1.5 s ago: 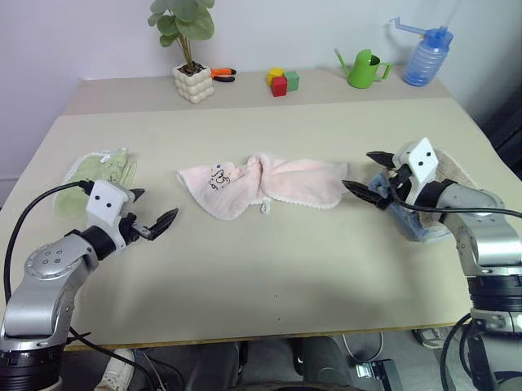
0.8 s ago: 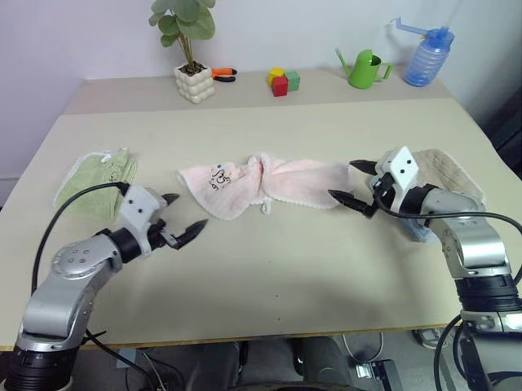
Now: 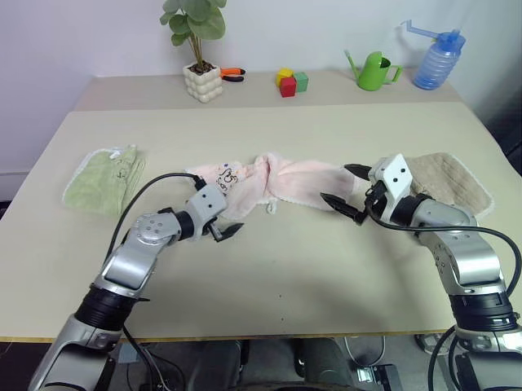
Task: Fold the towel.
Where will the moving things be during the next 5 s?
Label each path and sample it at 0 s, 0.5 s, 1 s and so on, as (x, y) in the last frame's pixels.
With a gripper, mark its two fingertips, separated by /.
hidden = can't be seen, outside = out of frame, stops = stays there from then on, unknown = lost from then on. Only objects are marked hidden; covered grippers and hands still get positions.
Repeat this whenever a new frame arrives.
pink towel: (269, 184) (270, 182) (271, 180) (271, 181) (270, 182) (269, 181) (261, 137) (252, 128) (251, 204) stops
left gripper: (223, 203)/(244, 223) (209, 190)/(223, 203) (194, 177)/(202, 183) (189, 180)/(195, 183) (192, 184)/(197, 188) (191, 188)/(197, 191) (153, 122)/(158, 124) (114, 111)/(120, 113) (132, 218)/(138, 220) (139, 200)/(145, 203) (137, 190)/(149, 195)
right gripper: (343, 165)/(320, 193) (337, 173)/(315, 203) (330, 180)/(311, 213) (329, 181)/(317, 217) (344, 172)/(340, 207) (333, 187)/(335, 199) (366, 117)/(367, 123) (395, 101)/(392, 108) (372, 204)/(368, 211) (363, 186)/(358, 192) (361, 171)/(353, 182)

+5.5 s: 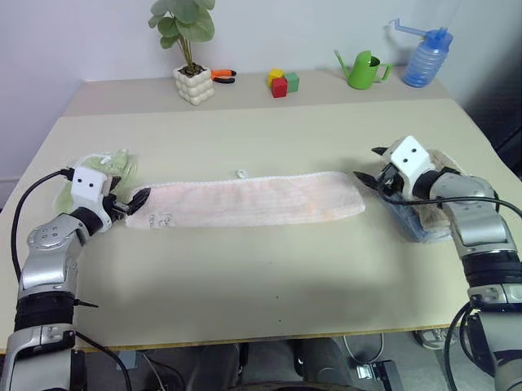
pink towel: (247, 201) (249, 201) (250, 201) (250, 201) (259, 199) (232, 202) stops
left gripper: (121, 177)/(150, 188) (178, 188)/(201, 210) (251, 198)/(267, 230) (259, 209)/(274, 241) (241, 202)/(258, 231) (239, 204)/(258, 231) (216, 195)/(237, 218) (197, 196)/(220, 215) (173, 221)/(199, 231) (153, 231)/(174, 221) (162, 201)/(168, 195)
right gripper: (371, 149)/(353, 171) (366, 201)/(341, 210) (338, 214)/(333, 210) (352, 202)/(349, 198) (357, 171)/(354, 169) (268, 197)/(263, 200) (281, 178)/(277, 181) (278, 179)/(274, 183) (272, 181)/(266, 194) (264, 172)/(252, 211) (263, 180)/(252, 220)

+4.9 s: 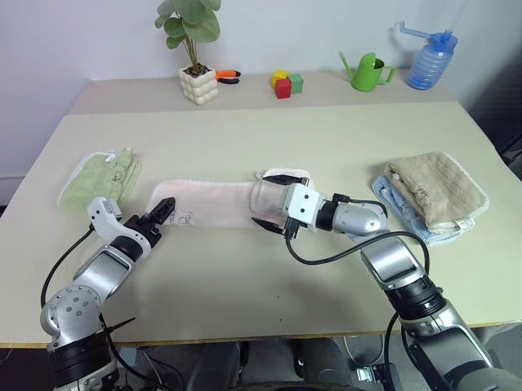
pink towel: (233, 203) (215, 195) (239, 192) (245, 197) (251, 200) (249, 201) (250, 203) (250, 203) (254, 203) (270, 204) (145, 108)
left gripper: (167, 204)/(174, 198) (142, 189)/(144, 186) (217, 162)/(221, 161) (248, 183)/(258, 197) (272, 198)/(286, 225) (231, 168)/(236, 170) (236, 187)/(240, 189) (207, 173)/(218, 177) (213, 194)/(228, 191) (244, 209)/(249, 208) (130, 112)/(132, 108)
right gripper: (262, 178)/(250, 218) (269, 188)/(259, 228) (276, 186)/(263, 222) (289, 184)/(275, 220) (303, 183)/(289, 218) (319, 182)/(316, 185) (262, 189)/(259, 192) (281, 183)/(270, 204) (284, 181)/(271, 217) (285, 178)/(270, 217) (288, 173)/(272, 213)

